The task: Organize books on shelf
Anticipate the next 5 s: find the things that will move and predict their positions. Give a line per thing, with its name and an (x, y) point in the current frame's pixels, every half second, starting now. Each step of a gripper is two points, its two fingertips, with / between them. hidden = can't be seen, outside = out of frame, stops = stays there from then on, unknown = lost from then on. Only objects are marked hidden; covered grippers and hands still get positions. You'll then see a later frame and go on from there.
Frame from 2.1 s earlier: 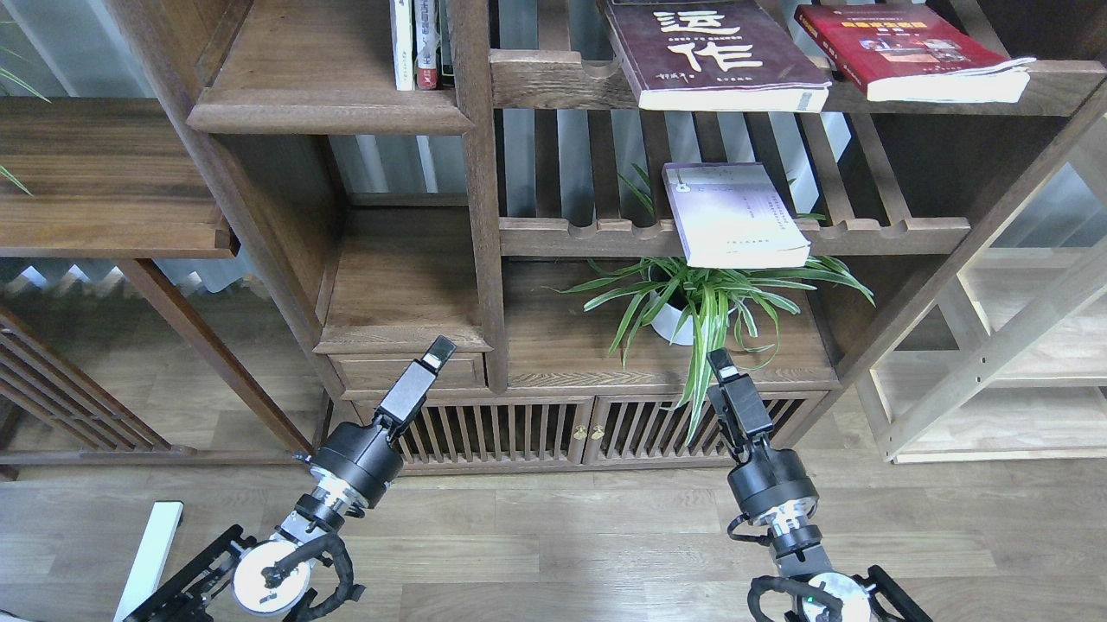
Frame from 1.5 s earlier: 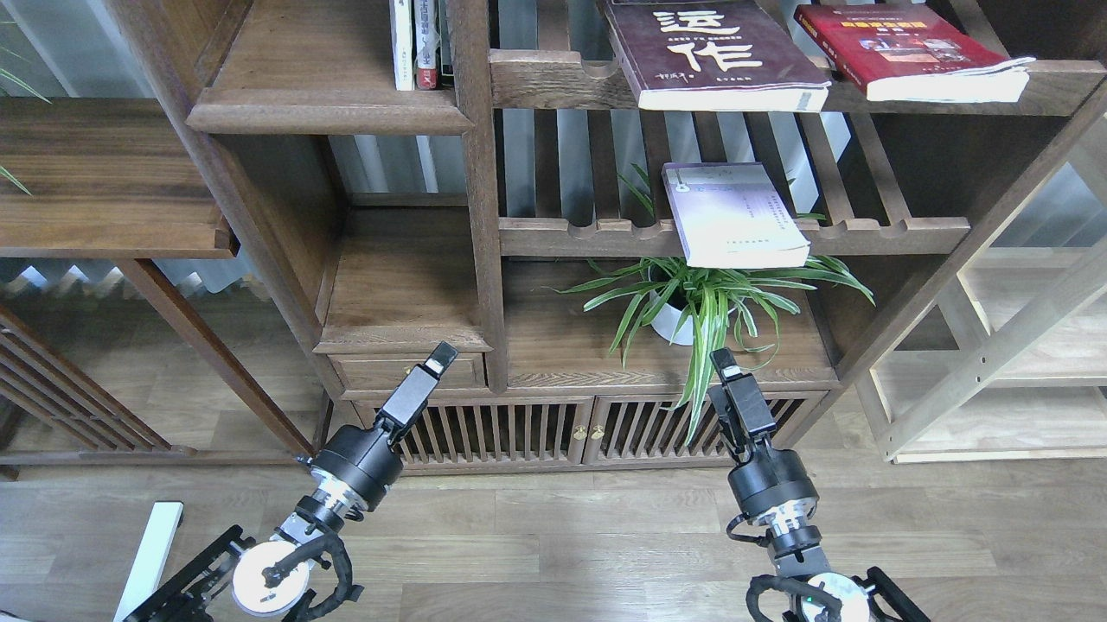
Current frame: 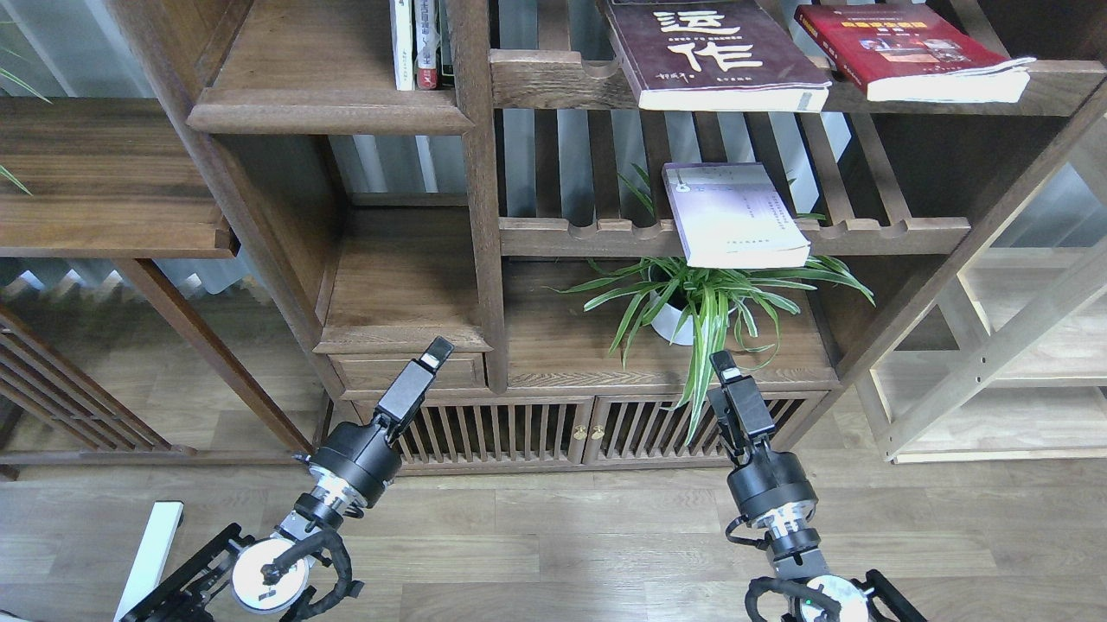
robot's left gripper: (417, 337)/(478, 383) (414, 339)/(475, 385) (414, 338)/(476, 383) (414, 339)/(475, 385) (412, 335)/(474, 381) (411, 333)/(472, 378) (410, 324)/(471, 369) (413, 314)/(474, 360) (397, 313)/(457, 360) stops
robot's right gripper: (754, 365)/(685, 387) (747, 365)/(677, 388) (744, 351)/(675, 374) (750, 345)/(680, 367) (781, 296)/(706, 316) (882, 200)/(796, 217) (976, 97)/(875, 119) (1002, 89)/(898, 112) (1005, 45)/(903, 60) (1002, 58)/(905, 72) (1003, 75)/(933, 86)

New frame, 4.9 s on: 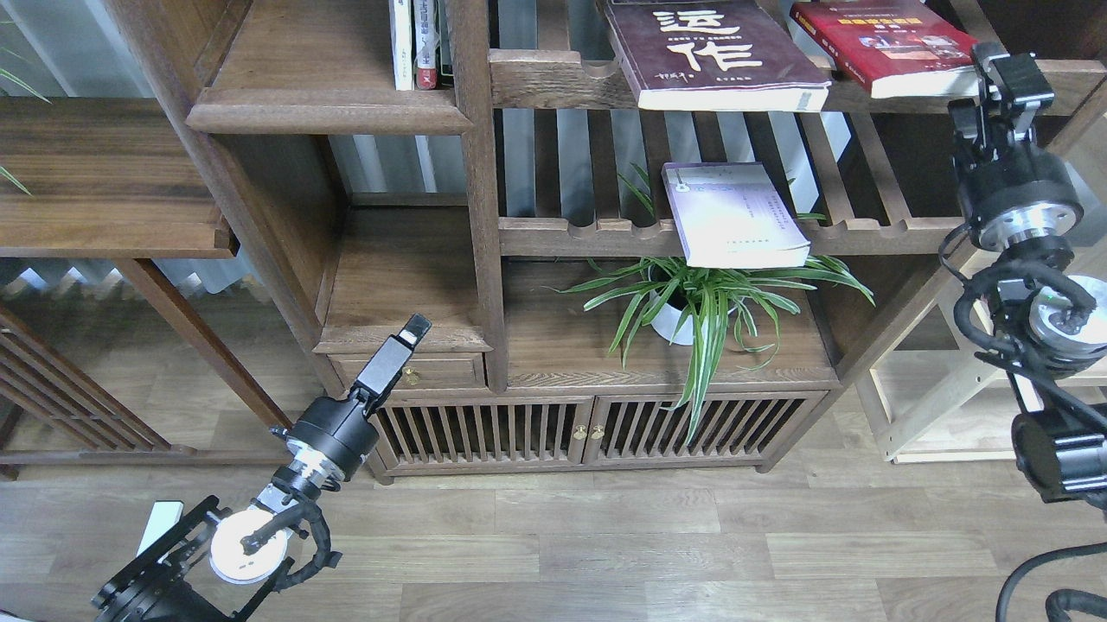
red book with yellow title: (905, 45) (905, 45) (906, 47) (916, 47) (942, 71) (951, 120) (942, 199) (927, 280) (900, 335) (824, 419) (719, 474)
robot's left gripper: (394, 314)/(454, 360) (394, 311)/(454, 358) (392, 313)/(452, 359) (386, 313)/(446, 359) (377, 314)/(436, 358) (383, 313)/(441, 358) (389, 318)/(446, 363) (391, 326)/(448, 371) (423, 359)/(473, 409) (447, 406)/(492, 459) (474, 474)/(518, 532)
robot's right gripper: (1002, 83)/(932, 94) (994, 79)/(925, 91) (968, 80)/(927, 87) (969, 88)/(946, 92) (1009, 115)/(984, 118) (1001, 204)/(978, 207) (990, 276)/(971, 278) (979, 343)/(962, 343) (973, 376)/(956, 377) (913, 473)/(897, 475) (752, 517)/(739, 522)

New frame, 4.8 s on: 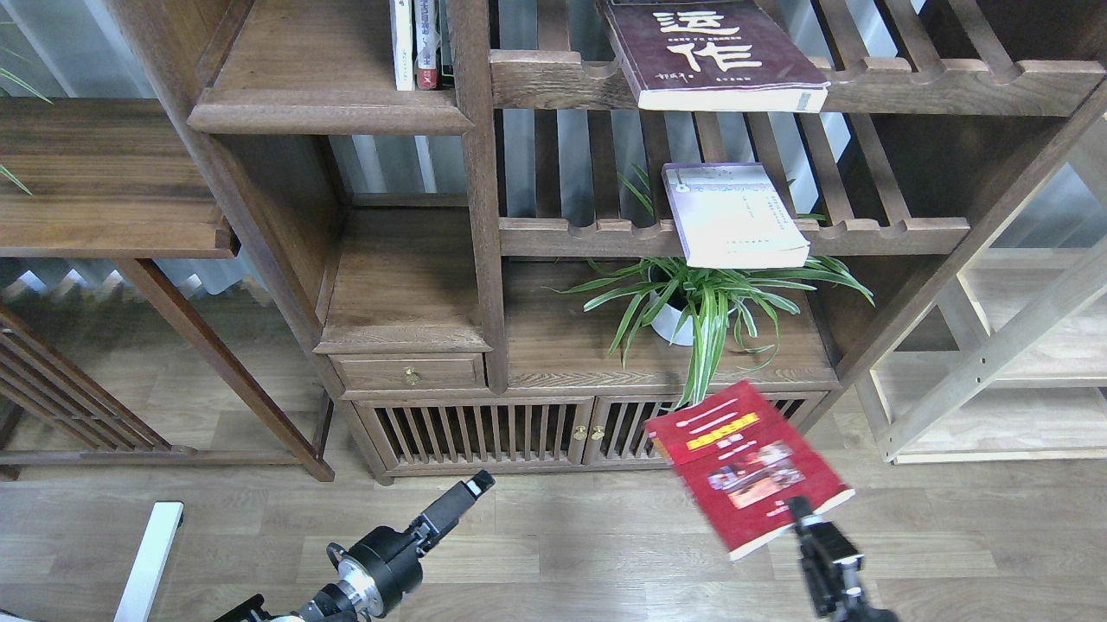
red book with yellow title: (747, 468) (654, 486) (584, 494) (564, 496) (564, 499) (556, 502) (524, 494) (485, 468) (434, 396) (348, 318) (289, 288)
robot's left gripper: (463, 470)/(507, 527) (478, 505)/(524, 562) (501, 497)/(552, 551) (519, 489)/(568, 542) (540, 490)/(569, 520) (550, 506)/(559, 515) (533, 511)/(534, 511) (483, 475)/(483, 475) (428, 399)/(428, 399) (344, 325)/(344, 325) (304, 302)/(304, 302)
robot's right gripper: (800, 508)/(786, 512) (695, 531)/(681, 537) (641, 521)/(626, 529) (629, 523)/(614, 532) (629, 524)/(614, 532) (627, 518)/(612, 527) (639, 517)/(614, 531) (709, 460)/(670, 477) (711, 412)/(670, 429) (708, 402)/(667, 419) (710, 397)/(668, 413)

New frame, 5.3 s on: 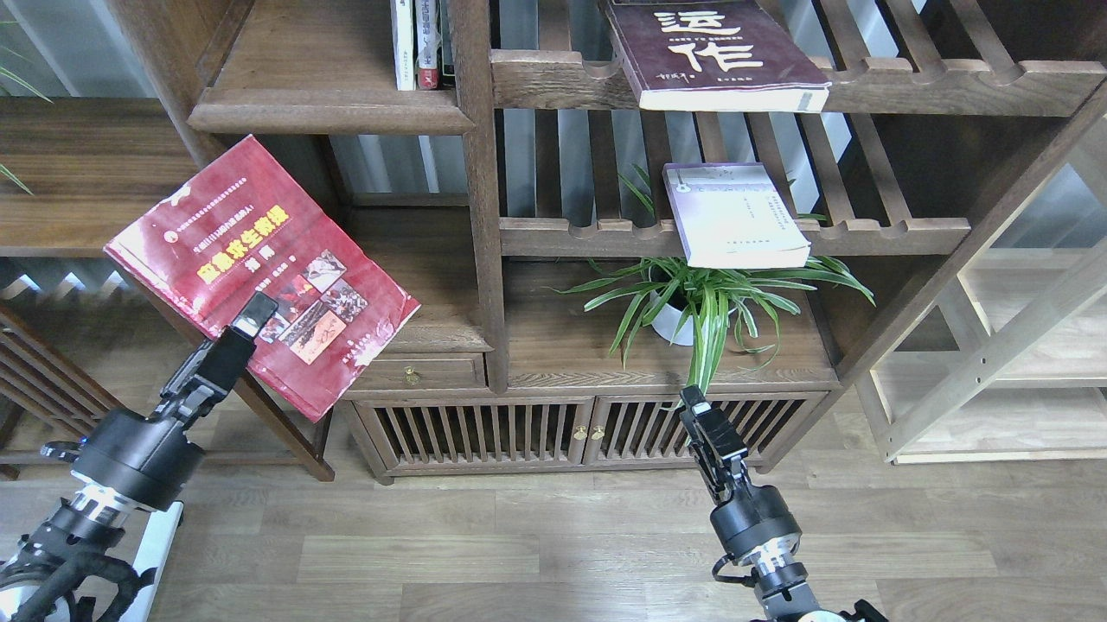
red book with yellow title: (261, 278) (263, 233) (219, 158) (168, 87) (165, 58) (183, 30) (203, 8) (233, 10) (259, 5) (265, 4) (270, 0)
robot's left gripper: (278, 300)/(279, 301) (280, 256)/(280, 256) (235, 165)/(235, 165) (189, 113)/(190, 114) (157, 68)/(158, 69) outside outside outside outside outside outside
robot's right gripper: (711, 397)/(669, 413) (712, 397)/(670, 413) (713, 396)/(671, 412) (704, 397)/(662, 413) (695, 396)/(652, 412) (693, 397)/(651, 413) (689, 407)/(646, 424) (692, 425)/(650, 441) (709, 450)/(666, 466) (739, 478)/(696, 493) (751, 505)/(708, 520)

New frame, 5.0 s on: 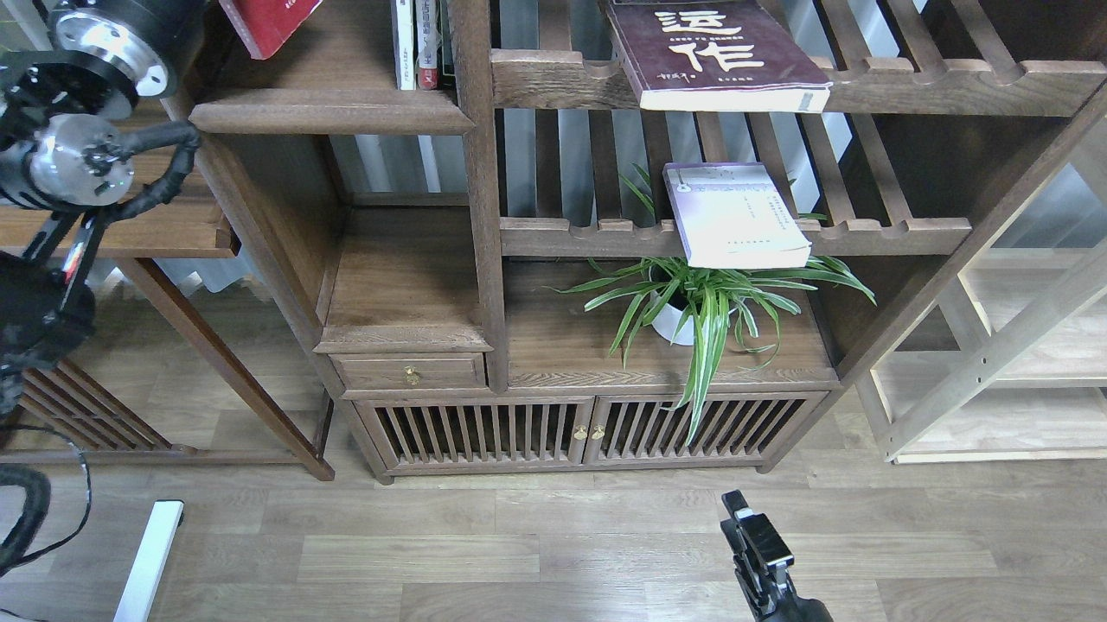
red book with yellow title: (270, 0) (294, 0) (303, 3) (304, 5) (308, 7) (311, 7) (314, 8) (318, 11) (324, 12) (335, 13) (350, 13)
robot's right gripper: (752, 506)/(709, 520) (787, 522)/(742, 533) (800, 539)/(755, 548) (805, 558)/(760, 567) (810, 577)/(764, 585) (814, 583)/(768, 591) (819, 593)/(773, 601) (819, 601)/(773, 608) (821, 606)/(774, 614) (821, 608)/(775, 615) (824, 620)/outside

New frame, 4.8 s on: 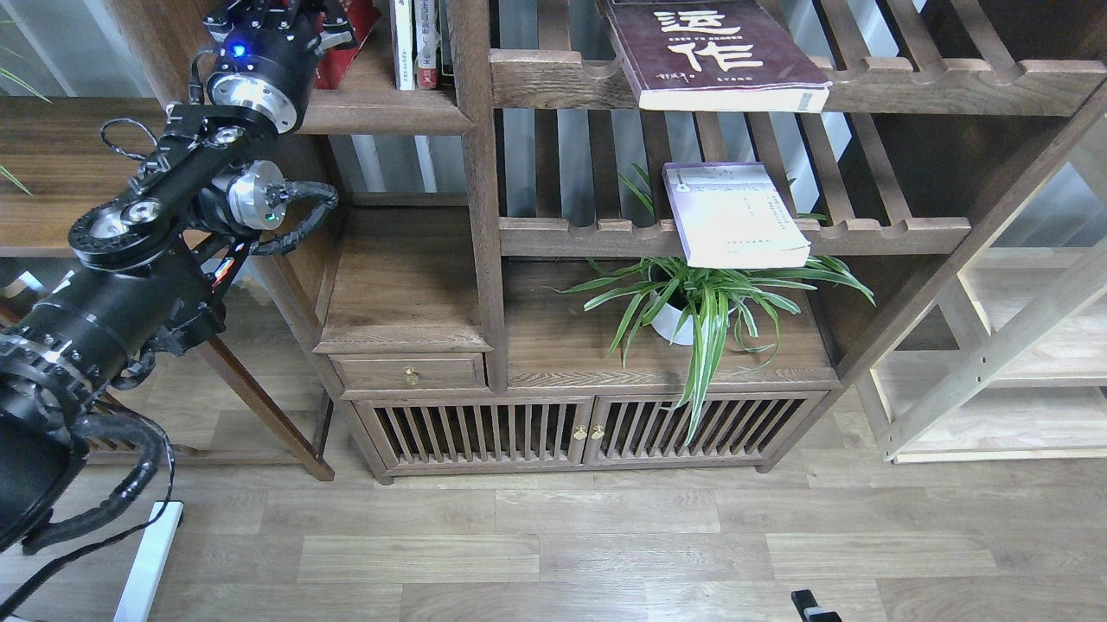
robot's left gripper: outside outside outside outside outside/(309, 15) (304, 12)/(371, 85) (319, 114)/(401, 182) (323, 175)/(419, 227) (325, 257)/(407, 297) (350, 290)/(426, 332) (356, 323)/(422, 366)
robot's right gripper: (823, 617)/outside outside outside (819, 616)/outside (805, 580)/(748, 590) (805, 528)/(738, 541) (792, 447)/(722, 463) (770, 352)/(697, 371) (764, 298)/(690, 318) (770, 247)/(692, 268) (760, 195)/(678, 222)

